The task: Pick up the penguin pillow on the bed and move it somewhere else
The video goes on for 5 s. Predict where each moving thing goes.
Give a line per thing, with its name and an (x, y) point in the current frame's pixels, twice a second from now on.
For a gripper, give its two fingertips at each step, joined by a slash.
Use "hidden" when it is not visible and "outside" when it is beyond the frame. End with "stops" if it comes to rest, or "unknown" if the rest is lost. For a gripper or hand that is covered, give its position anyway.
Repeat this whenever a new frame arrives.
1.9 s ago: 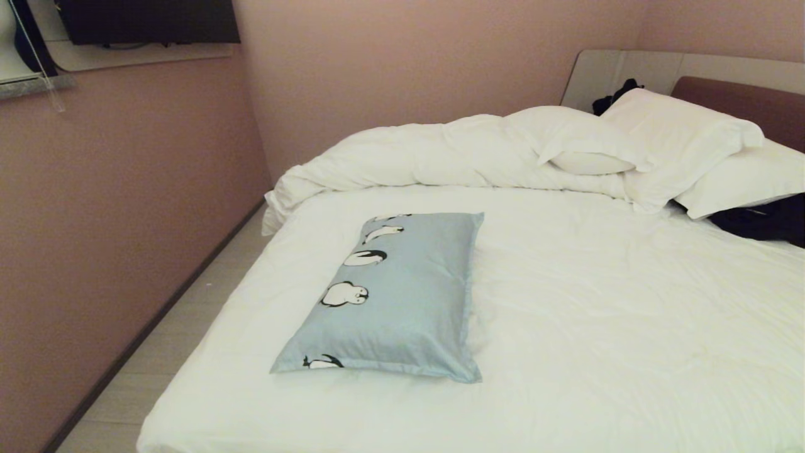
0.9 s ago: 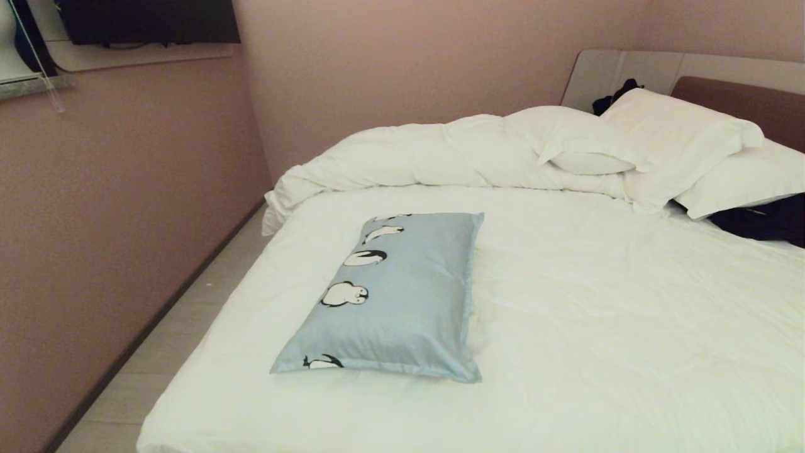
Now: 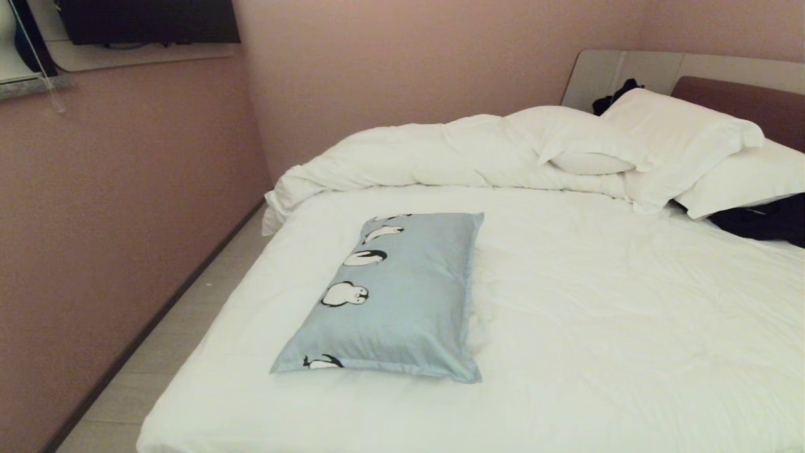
robot's right gripper: outside outside (767, 423)/(768, 423) (658, 371)/(658, 371) (572, 315)/(573, 315) (509, 310)/(509, 310) (478, 307)/(487, 307) (449, 322)/(479, 318) (443, 325)/(481, 321) (425, 341)/(465, 337) (414, 352)/(458, 353)

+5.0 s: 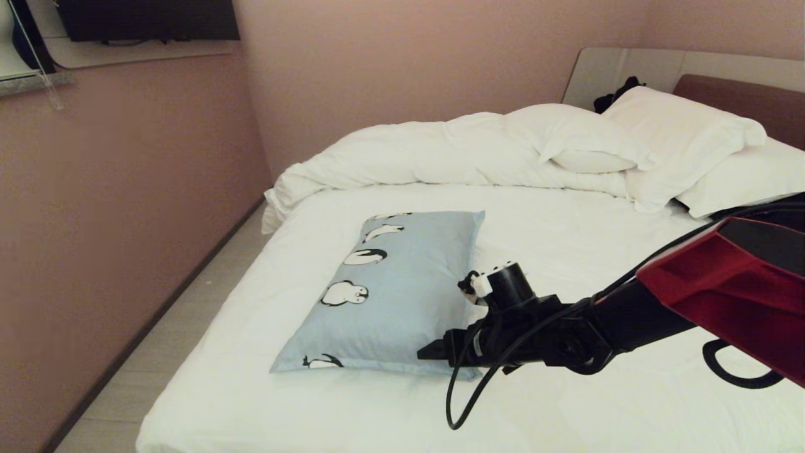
blue penguin pillow: (392, 293) (392, 293) (393, 294) (394, 295) (395, 293) (412, 284) (437, 272) (462, 259) (498, 250) (528, 239) (529, 239)
robot's right gripper: (414, 352)/(458, 353) (409, 343)/(453, 341) (413, 350)/(458, 352) (414, 349)/(457, 352) (433, 343)/(439, 344) (443, 317)/(444, 317) (480, 259)/(481, 259) (521, 202)/(521, 202) (559, 176)/(560, 176) (589, 145)/(590, 145) (592, 147)/(593, 147)

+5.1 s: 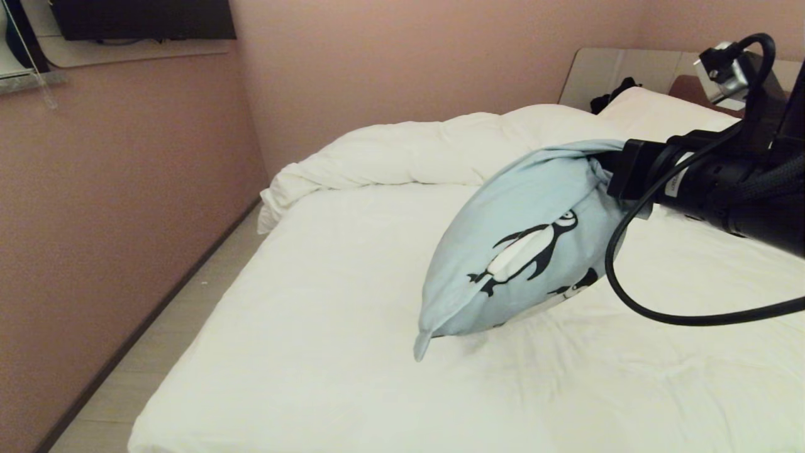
blue penguin pillow: (526, 240) (531, 238) (532, 237) (531, 237) (536, 235) (537, 238) (537, 238) (540, 238) (577, 227) (643, 206) (683, 185)
robot's right gripper: (592, 147)/(593, 147) (592, 149)/(593, 149) (594, 148)/(595, 148) (594, 148)/(595, 148) (598, 146)/(599, 146) (597, 147)/(598, 147) (597, 147)/(598, 147) (597, 147)/(598, 147) (623, 134)/(624, 134) (712, 114)/(713, 114) (759, 78)/(760, 78)

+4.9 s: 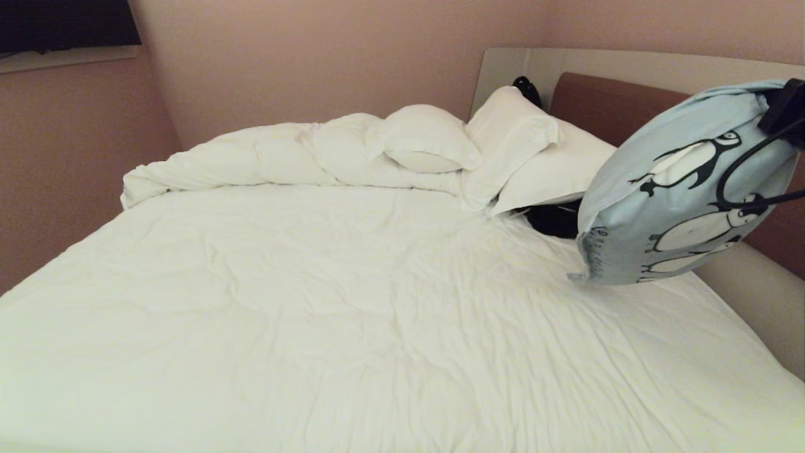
blue penguin pillow: (687, 187) (663, 173) (692, 179) (675, 177) (673, 205) (686, 242) (699, 272) (705, 285) (708, 295) (709, 307) (709, 317)
robot's right gripper: (756, 82)/(757, 83) (747, 70)/(748, 70) (755, 83)/(756, 84) (746, 83)/(747, 83) (734, 140)/(735, 140) (728, 226)/(728, 226) (754, 265)/(755, 265) (784, 291)/(785, 291) (799, 310)/outside outside outside

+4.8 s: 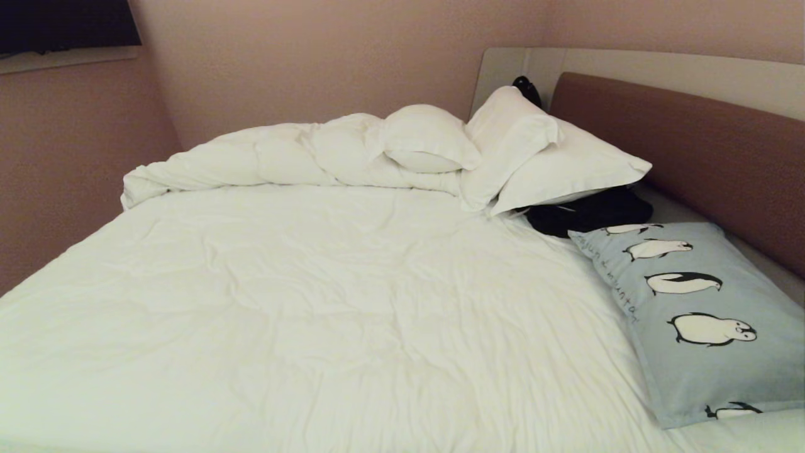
robot's right gripper: outside outside outside (737, 249)/(737, 249) (716, 268)/(717, 268) (748, 308)/(748, 308) outside outside outside outside outside

